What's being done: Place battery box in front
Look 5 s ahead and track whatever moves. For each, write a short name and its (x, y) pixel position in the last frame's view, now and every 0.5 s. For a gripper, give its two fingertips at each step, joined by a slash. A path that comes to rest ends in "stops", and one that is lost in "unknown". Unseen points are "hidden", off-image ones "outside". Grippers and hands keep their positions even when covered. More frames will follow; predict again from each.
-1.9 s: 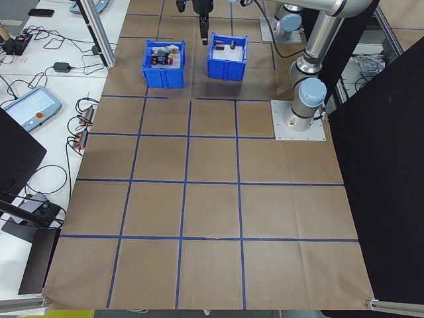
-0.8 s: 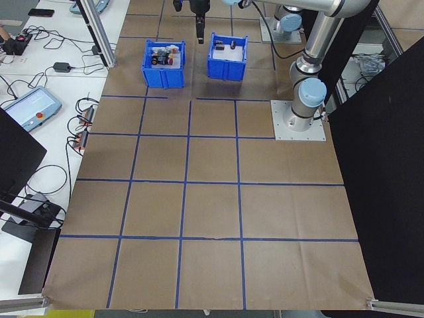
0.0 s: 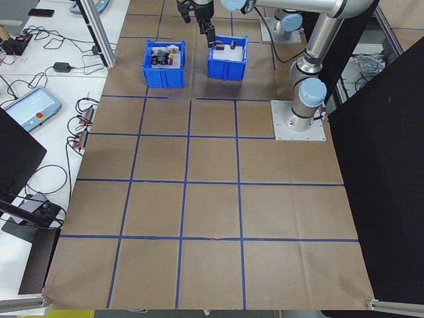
blue bin with batteries: (227, 57) (227, 57) (227, 57) (227, 57) (227, 57) (227, 57) (227, 57) (224, 58) (217, 60) (211, 62) (198, 62)
blue bin with colored buttons: (164, 64) (164, 64) (164, 64) (164, 64) (164, 64) (164, 64) (162, 64) (161, 54) (162, 34) (162, 14) (170, 2)
left gripper: outside outside outside (166, 32)/(185, 35) (167, 43)/(186, 45) (168, 54)/(186, 56) (171, 58)/(184, 60) (172, 58)/(182, 59) outside outside outside
right gripper: (212, 47)/(204, 36) (222, 46)/(223, 39) (233, 46)/(242, 42) (243, 45)/(260, 45) (241, 48)/(258, 48) (240, 51)/(255, 50) (240, 53)/(251, 52) (238, 54)/(246, 54) (233, 55)/(241, 55) (228, 55)/(235, 56) (215, 56)/(222, 57)

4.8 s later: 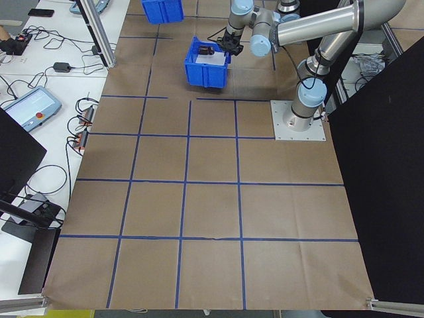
blue bin with batteries: (207, 63) (187, 62) (164, 55) (152, 48) (152, 48) (155, 54) stops
blue bin with colored buttons: (162, 3) (179, 1) (192, 0) (203, 3) (211, 12) (218, 26) (223, 35) (224, 43) (224, 50) (224, 53) (225, 55)
left gripper: outside outside outside outside outside (230, 16)/(238, 17) (234, 26)/(241, 27) (235, 34)/(244, 34) (236, 41)/(246, 41) (234, 40)/(247, 41) (233, 39)/(247, 41)
right gripper: (226, 56)/(233, 56) (204, 56)/(211, 57) (179, 49)/(186, 50) (165, 42)/(172, 42) (164, 41)/(171, 42) (166, 44)/(173, 45) (167, 41)/(178, 44) (185, 46)/(189, 43) (201, 51)/(199, 43) (205, 50)/(205, 43) (205, 51)/(205, 44)

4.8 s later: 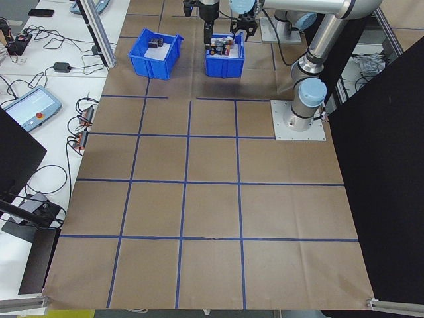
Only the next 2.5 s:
right gripper: (207, 50)/(207, 43) (203, 51)/(203, 45) (199, 53)/(199, 46) (195, 54)/(196, 48) stops

